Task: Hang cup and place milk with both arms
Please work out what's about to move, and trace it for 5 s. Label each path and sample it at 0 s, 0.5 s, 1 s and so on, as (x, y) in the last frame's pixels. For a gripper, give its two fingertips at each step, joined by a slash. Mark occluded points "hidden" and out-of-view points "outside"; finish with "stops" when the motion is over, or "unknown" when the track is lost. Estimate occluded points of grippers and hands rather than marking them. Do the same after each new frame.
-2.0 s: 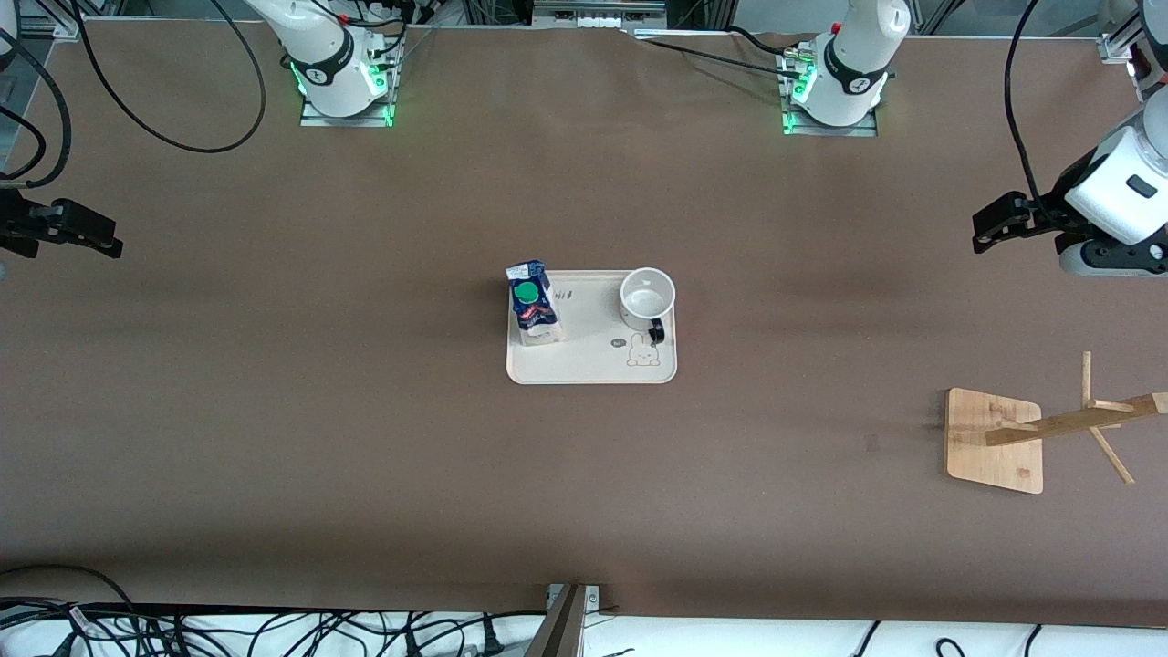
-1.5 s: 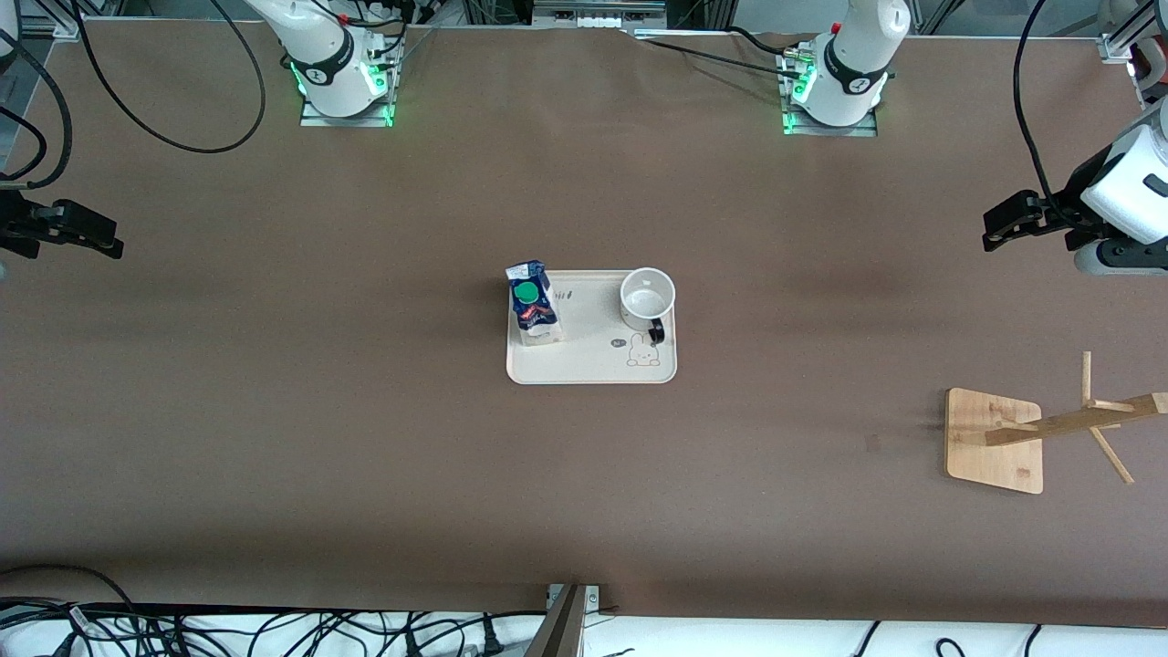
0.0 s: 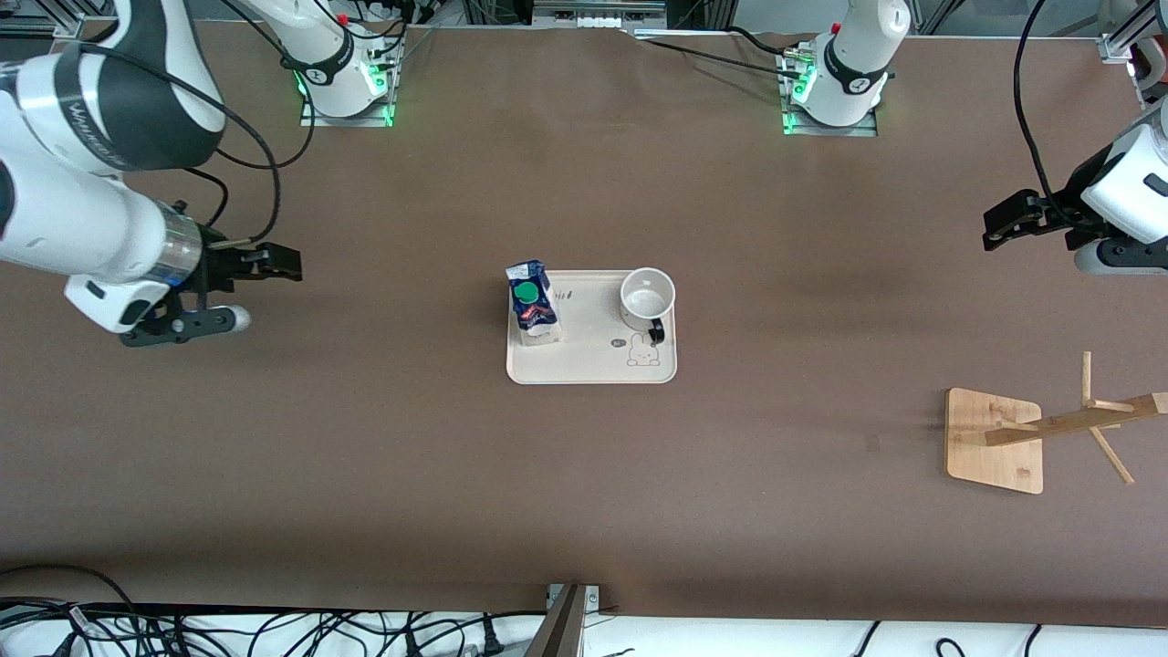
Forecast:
blue and white milk carton: (533, 303) (533, 303) (533, 303) (533, 303) (533, 303) (533, 303) (533, 303) (533, 303) (531, 303) (529, 303) (440, 309)
robot's left gripper: (989, 243)/(1065, 243) (989, 243)/(1065, 243) (989, 243)/(1065, 243) (989, 243)/(1065, 243) (989, 243)/(1065, 243) (989, 243)/(1065, 242) (988, 243)/(1064, 243) (985, 242)/(1061, 243) (985, 242)/(1061, 243) (965, 234)/(1040, 236) (907, 249)/(970, 252)
robot's right gripper: (233, 285)/(295, 275) (341, 295)/(398, 286) (377, 293)/(434, 286) (449, 277)/(505, 279) (493, 287)/(547, 288) (496, 302)/(550, 298) (496, 300)/(549, 294) (493, 290)/(544, 283) (511, 289)/(530, 286) (514, 289)/(534, 285) (483, 264)/(505, 259)

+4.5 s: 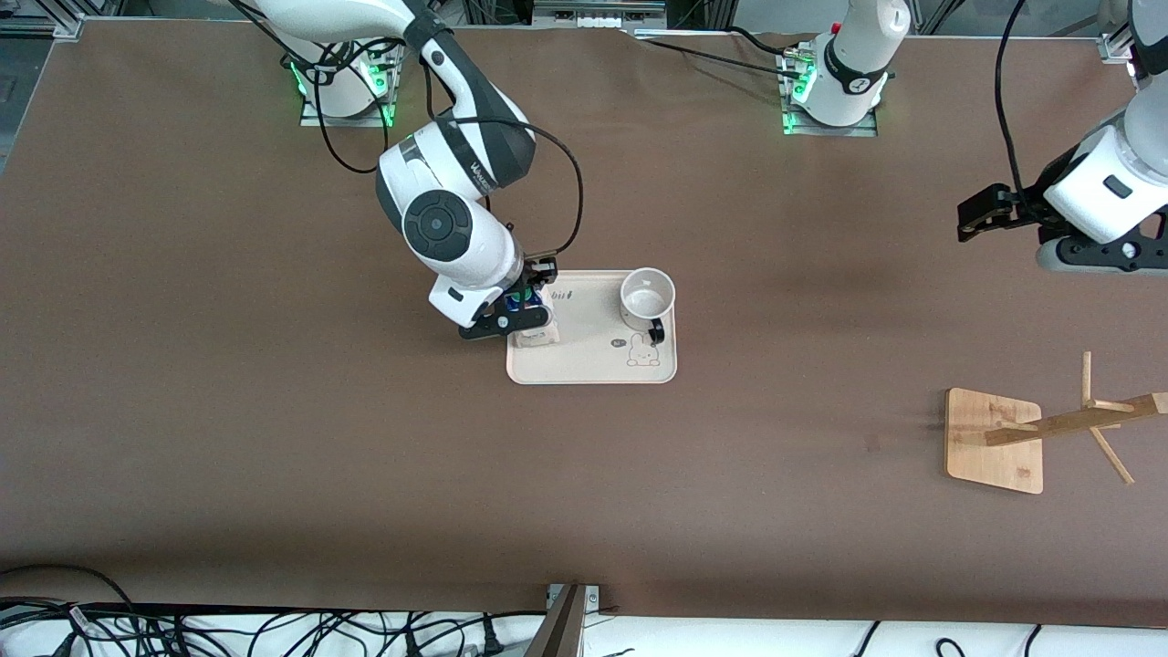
blue and white milk carton: (529, 303) (438, 309) (347, 315) (284, 322) (270, 327) (257, 333) stops
white smiley mug with black handle: (646, 299) (646, 299) (646, 299) (646, 299) (646, 299) (646, 299) (672, 311) (770, 351) (909, 392) (1001, 391) (1057, 372)
robot's left gripper: (964, 234)/(1038, 237) (906, 250)/(968, 252) (778, 302)/(833, 286) (652, 312)/(703, 295) (603, 302)/(648, 284) (615, 305)/(636, 296) (628, 316)/(631, 314) (753, 343)/(757, 341) (902, 383)/(907, 383) (985, 372)/(990, 372) (1036, 357)/(1041, 356)
robot's right gripper: (515, 288)/(534, 285) (480, 263)/(502, 259) (336, 282)/(360, 282) (218, 295)/(242, 295) (190, 304)/(214, 304) (214, 317)/(236, 318) (233, 326)/(254, 326) (234, 333)/(266, 334) (212, 323)/(267, 323) (165, 290)/(224, 291) (92, 278)/(164, 275)

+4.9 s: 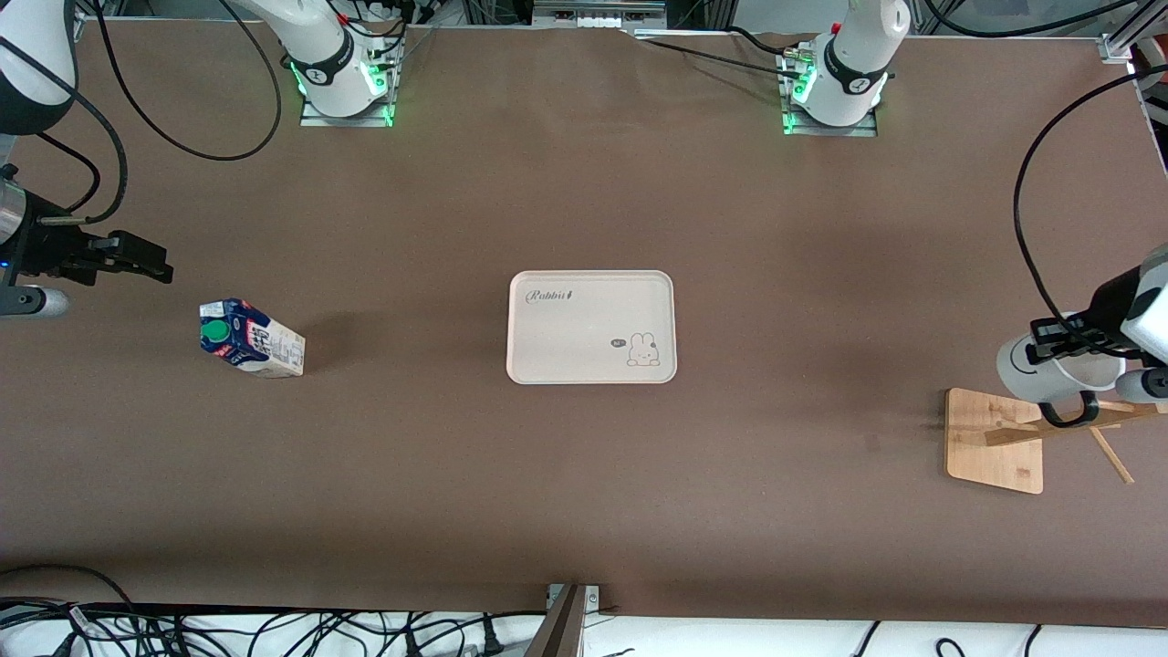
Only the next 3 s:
white smiley mug with black handle: (1055, 372) (1070, 372) (1093, 368) (1092, 355) (1087, 426) (1073, 424) (1070, 417)
robot's left gripper: (1029, 357)/(1035, 357) (1048, 359)/(1053, 358) (1074, 359)/(1079, 359) (1072, 346)/(1076, 345) (1062, 336)/(1090, 334) (1004, 312)/(1070, 314) (978, 286)/(1050, 294)
robot's right gripper: (98, 278)/(168, 276) (69, 278)/(141, 270) (57, 279)/(135, 269) outside/(78, 259) (22, 237)/(99, 231) stops

